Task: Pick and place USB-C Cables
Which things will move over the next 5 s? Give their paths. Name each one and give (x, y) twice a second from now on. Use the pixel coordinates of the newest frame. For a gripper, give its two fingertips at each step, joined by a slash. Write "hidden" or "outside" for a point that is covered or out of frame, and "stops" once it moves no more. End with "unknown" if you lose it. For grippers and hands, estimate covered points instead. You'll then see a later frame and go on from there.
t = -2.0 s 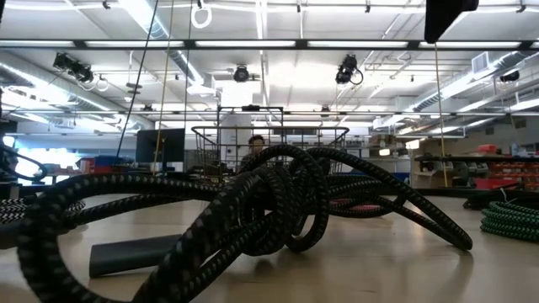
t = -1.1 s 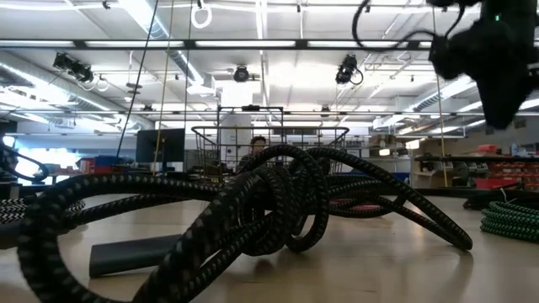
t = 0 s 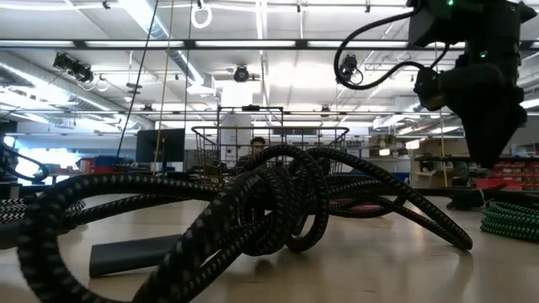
black bundled cable: (488, 199) (487, 198) (487, 197) (488, 194) (403, 75) (361, 11) (331, 47) (299, 102) (288, 141) (295, 158) (303, 164)
robot's right gripper: (475, 162)/(485, 167) (476, 188)/(487, 190) (490, 208)/(502, 211) (494, 208)/(495, 208) (386, 104)/(387, 105) outside (301, 33)/(301, 34) (279, 111)/(280, 111) (288, 147)/(288, 147) (300, 150)/(301, 149) (307, 151)/(308, 151)

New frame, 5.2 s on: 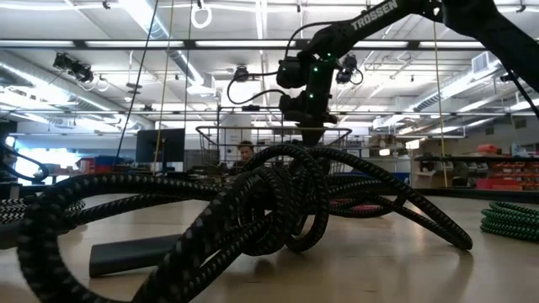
robot's left gripper: outside outside outside outside outside outside (113, 34)/(118, 26) (56, 72)/(82, 63) outside outside outside
robot's right gripper: (307, 151)/(307, 151) (299, 152)/(299, 152) (319, 182)/(319, 182) (314, 183)/(316, 182) (310, 168)/(316, 166) (301, 100)/(308, 102) outside/(332, 5) outside outside stops

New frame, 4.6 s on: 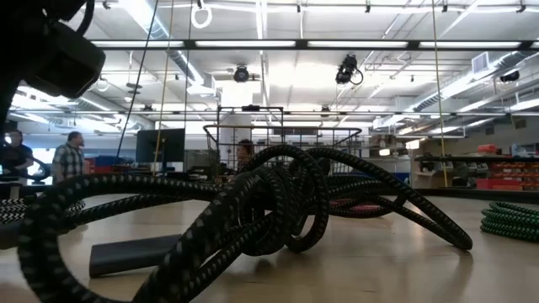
black-and-white braided cable: (34, 210) (35, 212) (39, 211) (40, 211) (40, 211) (40, 211) (52, 192) (82, 143) (180, 58) (234, 60) (265, 113)
robot's left gripper: outside outside (10, 134)/(13, 127) (27, 132)/(34, 125) (14, 138)/(27, 126) outside outside (4, 208)/(5, 208) (201, 43)/(202, 42) (245, 45)/(246, 45) (270, 112)/(270, 112)

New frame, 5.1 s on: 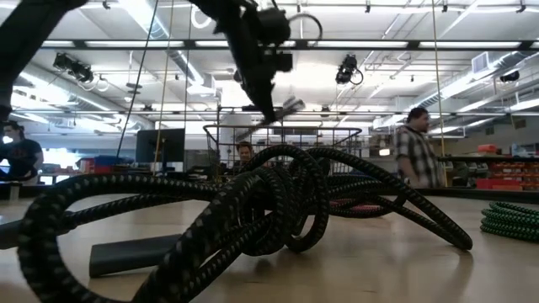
black-and-white braided cable: (269, 120) (266, 155) hidden hidden hidden hidden hidden hidden hidden hidden hidden
robot's left gripper: (273, 121)/(273, 121) (273, 166)/(273, 166) (270, 168)/(270, 168) (276, 152)/(278, 152) (249, 103)/(252, 100) (224, 72)/(228, 70) (218, 57)/(223, 54) stops
robot's right gripper: outside outside outside outside outside outside (528, 17)/(537, 32) outside outside outside outside

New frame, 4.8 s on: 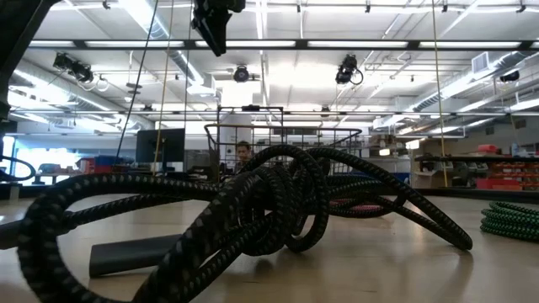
robot's left gripper: (219, 57)/(224, 54) (219, 57)/(224, 54) (220, 56)/(225, 53) (239, 41)/(244, 31) (278, 4)/outside outside outside outside outside outside outside
robot's right gripper: outside outside (526, 130)/(529, 132) (365, 14)/(366, 17) outside outside outside outside outside outside outside

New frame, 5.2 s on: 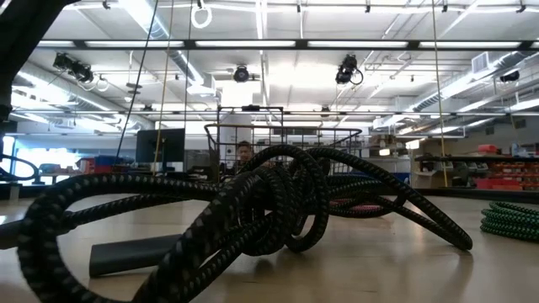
dark purple cable: hidden (345, 2) (348, 3) hidden hidden hidden hidden hidden (298, 14) (239, 64) (272, 94)
robot's left gripper: outside outside outside outside outside outside outside outside outside (253, 69)/(253, 68) (282, 99)/(282, 98)

